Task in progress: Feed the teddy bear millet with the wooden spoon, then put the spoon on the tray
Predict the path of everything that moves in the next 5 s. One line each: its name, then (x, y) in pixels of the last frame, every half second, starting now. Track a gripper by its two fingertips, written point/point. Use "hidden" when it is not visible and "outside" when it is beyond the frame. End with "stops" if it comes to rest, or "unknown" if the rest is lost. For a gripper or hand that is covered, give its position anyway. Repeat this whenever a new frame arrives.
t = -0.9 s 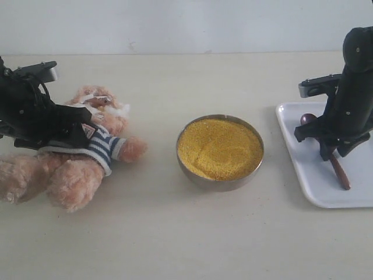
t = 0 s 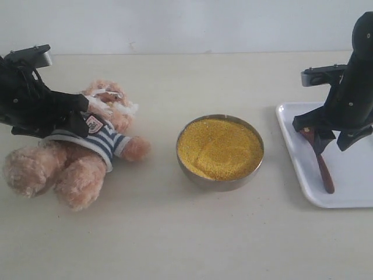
teddy bear in striped sweater: (77, 147) (75, 145) (65, 142) (63, 140) stops
robot's left gripper: (61, 139)/(92, 134) (56, 130)/(95, 126) (46, 100)/(88, 97) (55, 77)/(58, 76) (8, 23)/(11, 23) outside outside outside outside outside outside
robot's right gripper: (315, 152)/(339, 150) (315, 146)/(339, 144) (314, 143)/(338, 141) (322, 62)/(322, 62) outside outside outside stops

